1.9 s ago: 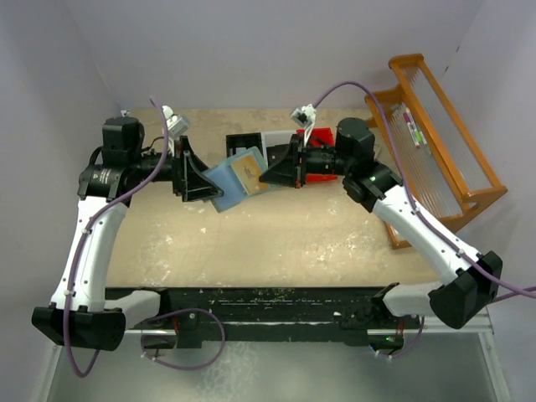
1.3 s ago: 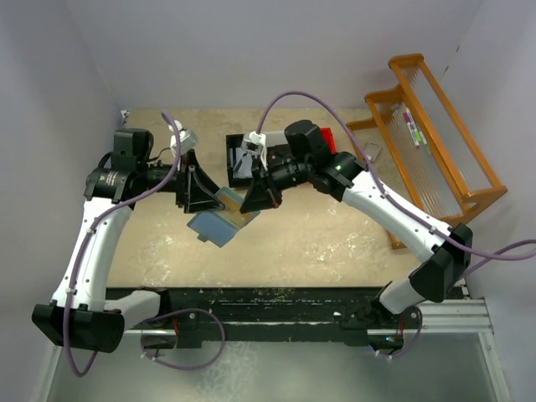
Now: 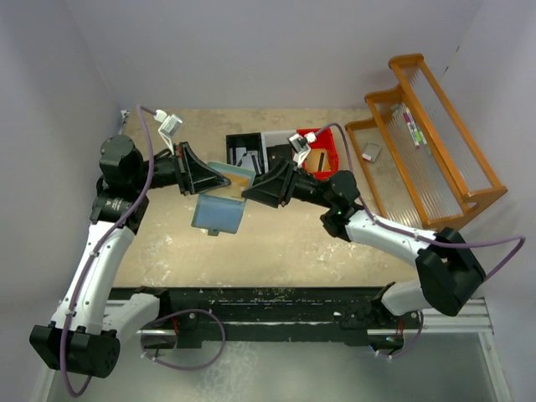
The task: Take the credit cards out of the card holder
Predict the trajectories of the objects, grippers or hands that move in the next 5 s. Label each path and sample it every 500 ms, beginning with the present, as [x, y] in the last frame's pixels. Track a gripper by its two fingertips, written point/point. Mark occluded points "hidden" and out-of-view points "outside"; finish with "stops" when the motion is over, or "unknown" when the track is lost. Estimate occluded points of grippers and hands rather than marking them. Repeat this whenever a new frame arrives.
blue card holder: [224, 198] [224, 205] [232, 210] [233, 214] [240, 209] [245, 201] [244, 212] [244, 219] [246, 212] [247, 209] [246, 205]
orange credit card: [228, 185] [223, 192] [225, 201] [224, 207] [229, 203] [231, 194] [229, 208] [229, 218] [229, 210] [229, 207] [229, 203]
robot's left gripper: [230, 179]/[230, 179] [231, 181]/[232, 186] [231, 197]/[231, 202] [229, 211]/[229, 212] [235, 206]/[235, 207] [235, 200]/[235, 206] [232, 210]/[233, 212] [233, 212]/[232, 216] [233, 216]/[232, 223] [229, 210]/[229, 218] [231, 207]/[231, 209]
robot's right gripper: [242, 192]/[241, 188] [237, 194]/[237, 194] [236, 199]/[236, 199] [235, 204]/[235, 203] [240, 207]/[242, 200] [236, 194]/[236, 194] [237, 210]/[237, 210] [239, 212]/[239, 212] [238, 208]/[238, 208] [239, 203]/[239, 203] [239, 202]/[239, 201]

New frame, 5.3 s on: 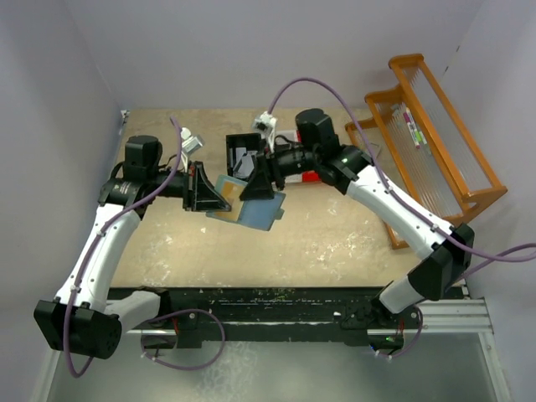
blue card holder: [245, 203] [243, 190] [241, 181] [241, 182] [240, 187] [240, 190] [238, 189] stops
orange credit card: [229, 201] [229, 189] [229, 181] [229, 182] [229, 185] [230, 190] [229, 190] [229, 189] [232, 191] [238, 193] [246, 190]
robot's left gripper: [231, 205]/[231, 206] [230, 195]/[230, 195] [231, 186]/[231, 186] [231, 186]/[231, 187] [231, 191]/[231, 192] stops
robot's right gripper: [242, 194]/[246, 184] [277, 155]/[286, 150] [239, 185]/[243, 184] [237, 182]/[238, 181] [234, 186]/[234, 186] [237, 192]/[237, 192] [241, 196]/[241, 195] [239, 195]/[239, 195] [243, 200]/[243, 200] [247, 199]/[247, 199] [245, 196]/[245, 196]

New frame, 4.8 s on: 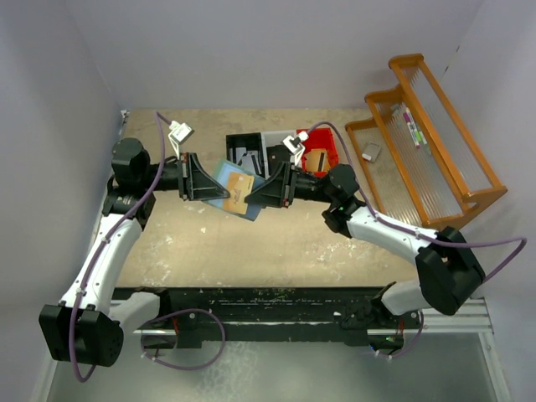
blue card holder: [236, 190] [234, 184] [235, 183] [222, 209] [217, 224] stops
orange credit card: [238, 193] [257, 187] [289, 164] [312, 156] [317, 158] stops
robot's left gripper: [230, 192]/[229, 192] [229, 187]/[229, 188] [226, 191]/[226, 191] [218, 211]/[218, 212] [209, 215]/[212, 219] [207, 198]/[216, 215] [171, 167]/[196, 181] [170, 205]/[197, 213] [159, 212]/[188, 217] [150, 215]/[180, 217] [152, 219]/[182, 220]
robot's right gripper: [245, 198]/[245, 197] [254, 193]/[254, 193] [292, 172]/[292, 172] [317, 151]/[317, 151] [317, 150]/[317, 150] [313, 155]/[330, 156] [363, 166]/[393, 178] [385, 189]/[413, 207] [387, 199]/[417, 213] [369, 205]/[399, 212] [363, 203]/[394, 205]

